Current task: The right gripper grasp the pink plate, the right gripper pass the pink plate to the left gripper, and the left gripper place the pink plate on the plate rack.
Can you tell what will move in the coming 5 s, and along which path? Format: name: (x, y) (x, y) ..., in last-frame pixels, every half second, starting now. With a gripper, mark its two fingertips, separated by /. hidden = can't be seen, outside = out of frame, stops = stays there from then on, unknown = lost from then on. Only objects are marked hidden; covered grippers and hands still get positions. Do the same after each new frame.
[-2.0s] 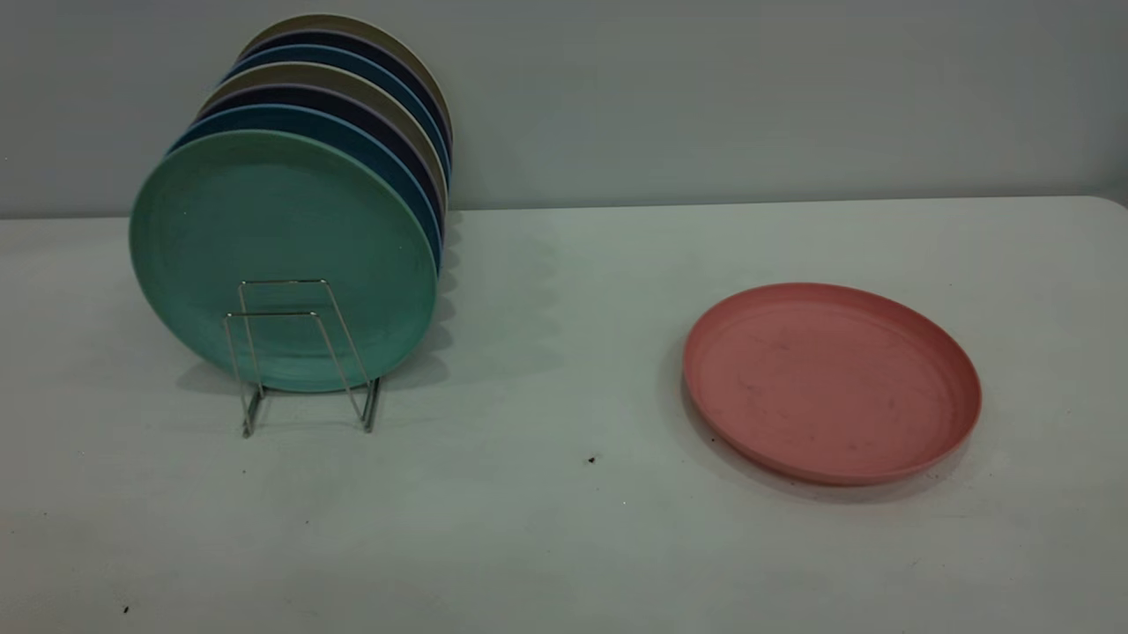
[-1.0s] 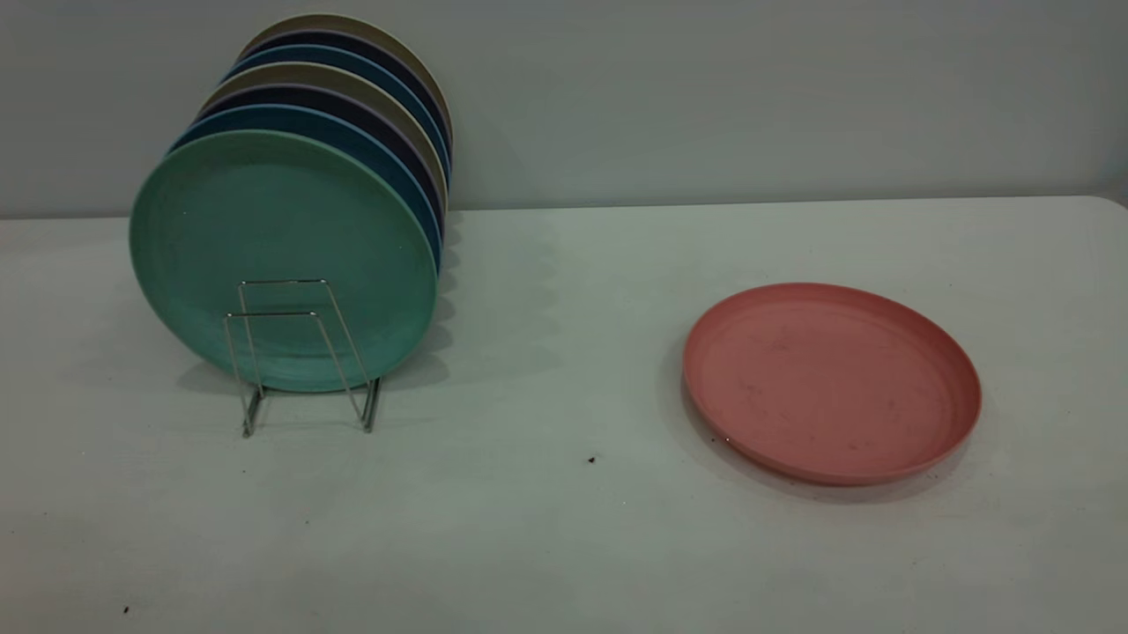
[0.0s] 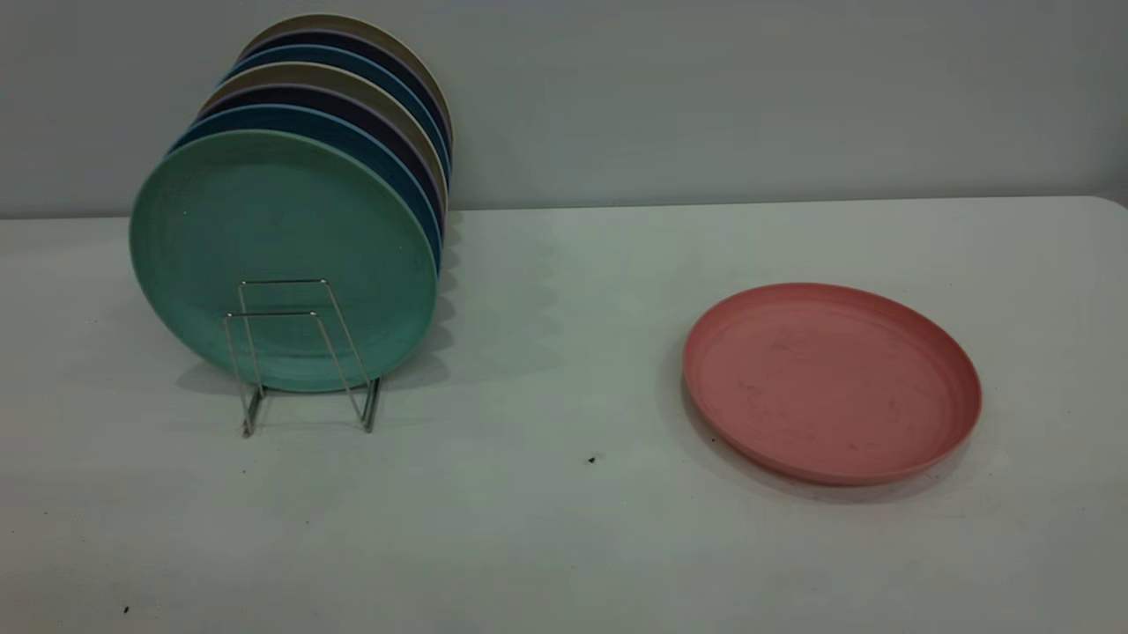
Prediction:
pink plate: (832, 382) (832, 382) (832, 382) (832, 382) (832, 382) (832, 382) (832, 382) (831, 392) (832, 375) (787, 358) (674, 362)
robot's left gripper: outside outside (68, 204)/(111, 184) (130, 221)/(175, 197) (130, 221)/(175, 197) (130, 221)/(175, 198) (130, 221)/(175, 198) (131, 221)/(175, 198) (141, 208)/(185, 179) (261, 296)/(299, 263) (316, 319)/(349, 283)
robot's right gripper: outside outside (1045, 253)/(1098, 264) (1050, 241)/(1092, 274) (1006, 364)/(1047, 387) (979, 381)/(1017, 406) (949, 386)/(985, 411) (945, 391)/(965, 403) (963, 364)/(964, 365) (939, 343)/(941, 344) (795, 372)/(797, 372)

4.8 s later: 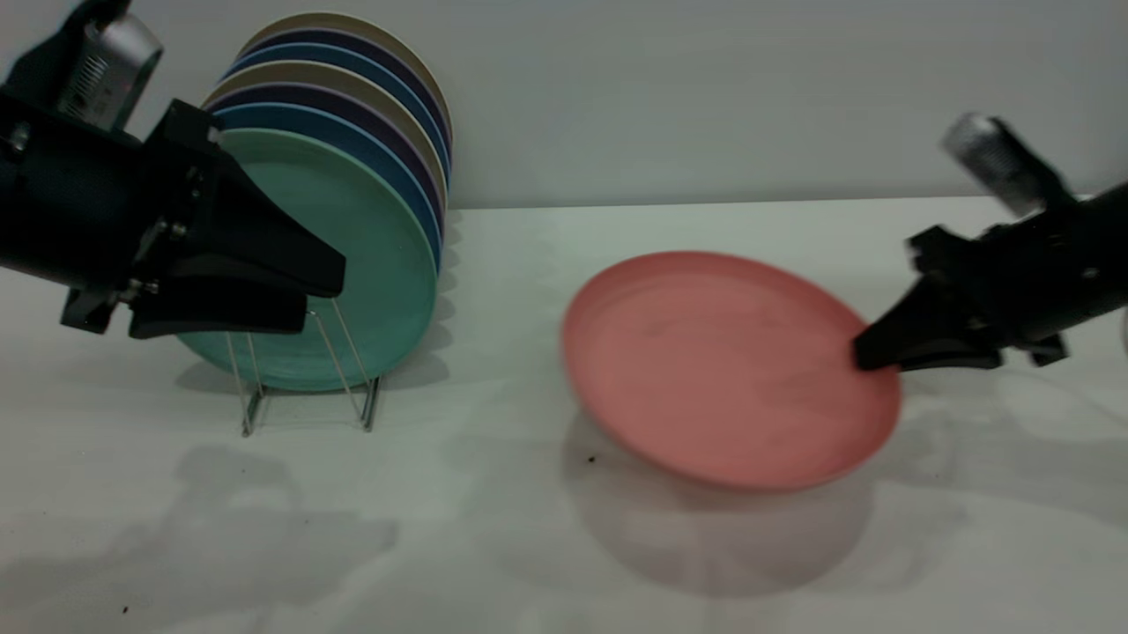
pink plate: (731, 370) (612, 353) (522, 346) (467, 330) (420, 294) (405, 316) (371, 373) (260, 343) (179, 230) (189, 137) (204, 132)
robot's left gripper: (307, 311)/(341, 276) (316, 320)/(349, 285) (313, 313)/(346, 277) (313, 312)/(347, 276) (338, 278)/(348, 264) (337, 281)/(346, 270) (312, 314)/(323, 306) (256, 296)/(261, 299) (186, 90)/(183, 102) (205, 25)/(201, 41) (225, 33)/(223, 48)
robot's right gripper: (865, 357)/(866, 358) (730, 362)/(732, 362) (657, 319)/(659, 320) (630, 302)/(632, 303) (601, 256)/(603, 260) (595, 235)/(623, 271) (776, 241)/(807, 291) (862, 367)/(905, 402) stops

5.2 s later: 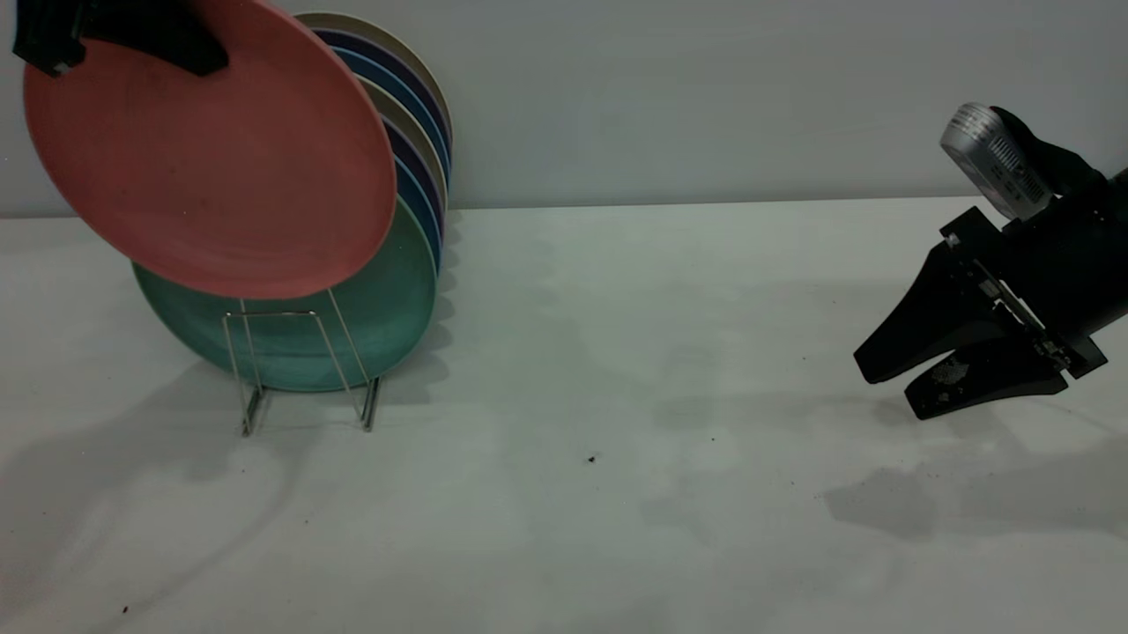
pink plate: (210, 141) (226, 199) (237, 235) (270, 291) stops
robot's left gripper: (228, 41)/(226, 56) (246, 110)/(243, 124) (254, 145)/(251, 159) (248, 143)/(240, 185) (220, 79)/(212, 123) outside outside outside outside outside outside
robot's right gripper: (864, 370)/(909, 404) (864, 370)/(909, 404) (864, 370)/(909, 404) (865, 370)/(909, 404) (867, 370)/(913, 402) (904, 362)/(966, 363) outside outside outside outside outside

